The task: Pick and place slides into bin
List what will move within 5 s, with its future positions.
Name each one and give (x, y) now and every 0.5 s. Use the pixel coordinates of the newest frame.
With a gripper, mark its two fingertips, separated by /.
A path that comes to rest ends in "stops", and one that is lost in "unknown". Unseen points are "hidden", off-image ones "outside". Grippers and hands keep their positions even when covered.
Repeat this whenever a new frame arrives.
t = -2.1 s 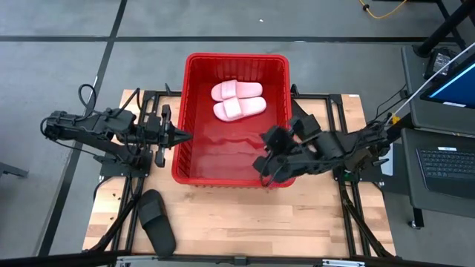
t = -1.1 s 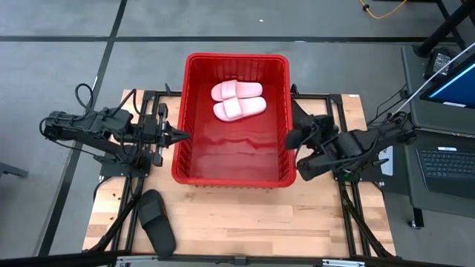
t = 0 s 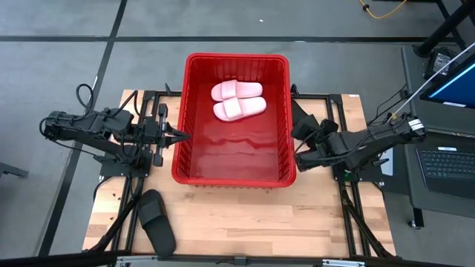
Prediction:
robot's right gripper: (305, 129)/(306, 129) (309, 123)/(309, 124) (311, 119)/(311, 119) (312, 120)/(312, 120) (310, 125)/(310, 125) (308, 125)/(311, 128) (307, 128)/(314, 135) (307, 131)/(314, 138) (309, 128)/(314, 135) (309, 128)/(314, 136) (308, 125)/(311, 132)

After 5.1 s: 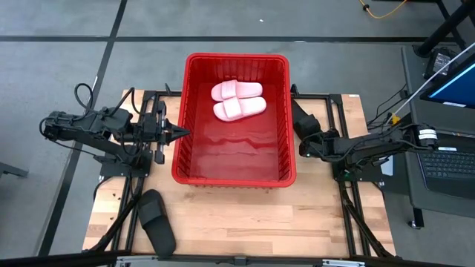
black slide sandal: (302, 121) (302, 120) (301, 119) (303, 117) (307, 110) (313, 98) (319, 85) (303, 75) (288, 70) (276, 82) (263, 95)
robot's left gripper: (190, 132)/(190, 132) (190, 132)/(190, 132) (190, 132)/(190, 132) (190, 132)/(190, 132) (190, 132)/(190, 132) (189, 132)/(189, 132) (186, 130)/(186, 130) (183, 125)/(183, 125) stops
robot's right gripper: (309, 124)/(312, 131) (307, 123)/(310, 130) (308, 127)/(308, 127) (307, 121)/(307, 122) (308, 114)/(308, 115) (311, 103)/(311, 104) (317, 91)/(318, 91) (310, 83)/(311, 83) (296, 78)/(296, 78) (285, 90)/(285, 89) (279, 103)/(279, 103)

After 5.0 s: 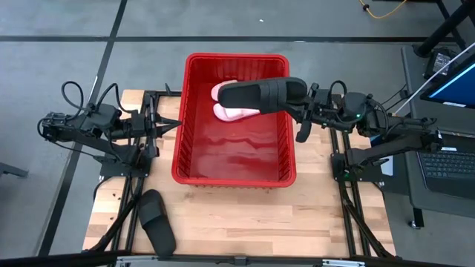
black slide sandal: (263, 95) (262, 99) (255, 117) (254, 122) (253, 123) (249, 128) (249, 129) (249, 131) (249, 129) (249, 126) (246, 126)
robot's left gripper: (181, 123)/(181, 123) (187, 126)/(187, 126) (187, 125)/(187, 125) (187, 127)/(187, 127) (187, 129)/(187, 129) (188, 128)/(188, 128) (188, 127)/(188, 127) (191, 129)/(191, 129) (201, 126)/(201, 126) (211, 122)/(211, 122) (221, 105)/(221, 110)
robot's right gripper: (279, 103)/(279, 103) (278, 107)/(278, 106) (270, 121)/(271, 120) (269, 126)/(269, 125) (269, 126)/(269, 125) (262, 129)/(262, 128) (259, 138)/(260, 138) (259, 136)/(259, 136) (262, 129)/(262, 128) stops

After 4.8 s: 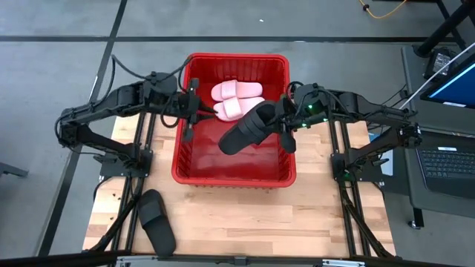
black slide sandal: (249, 127) (241, 125) (234, 122) (232, 120) (231, 119) (231, 120) (231, 121) (232, 122) (232, 120) (231, 107) (227, 83)
robot's left gripper: (216, 113)/(216, 116) (230, 104)/(230, 112) (236, 102)/(235, 109) (240, 95)/(239, 102) (236, 96)/(235, 103) (243, 101)/(242, 108) (243, 103)/(243, 107) (244, 105)/(244, 109) (244, 103)/(244, 107) (240, 87)/(240, 90) (227, 58)/(228, 62)
robot's right gripper: (262, 129)/(262, 129) (251, 130)/(251, 129) (244, 125)/(244, 124) (242, 124)/(242, 123) (242, 124)/(242, 123) (242, 125)/(242, 124) (243, 125)/(243, 124) (242, 125)/(242, 124) (242, 125)/(242, 123) (243, 108)/(245, 101) (248, 102)/(252, 92)

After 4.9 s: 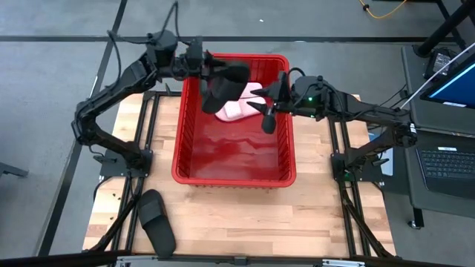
black slide sandal: (226, 85) (228, 75) (214, 73) (207, 76) (200, 78) (201, 81) (203, 84) (206, 88) (213, 90) (234, 95) (242, 106)
robot's left gripper: (228, 65)/(229, 68) (225, 53)/(226, 56) (196, 54)/(197, 57) (181, 58)/(183, 61) (170, 66)/(172, 69) (171, 69)/(172, 72) (172, 71)/(173, 74) (178, 76)/(179, 79) (178, 72)/(182, 80) (184, 85)/(187, 92) (193, 100)/(194, 106)
robot's right gripper: (247, 103)/(250, 93) (252, 106)/(255, 99) (241, 106)/(243, 101) (220, 103)/(222, 98) (211, 98)/(213, 93) (210, 90)/(211, 86) (210, 88)/(212, 84) (209, 91)/(209, 91) (215, 92)/(215, 91) (234, 97)/(234, 96) (240, 107)/(240, 107)

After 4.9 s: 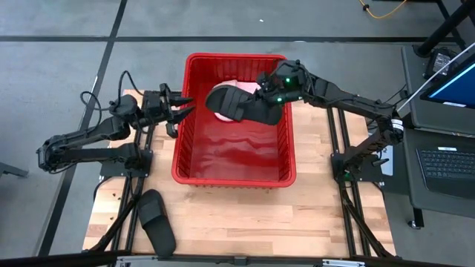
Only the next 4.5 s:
black slide sandal: (243, 105) (241, 112) (239, 119) (237, 125) (235, 127) (235, 129) (234, 130) (235, 132) (233, 133) (232, 135)
robot's right gripper: (238, 106)/(238, 105) (240, 119)/(240, 118) (236, 121)/(237, 121) (228, 126)/(228, 125) (227, 126)/(227, 126) (226, 129)/(227, 129) stops

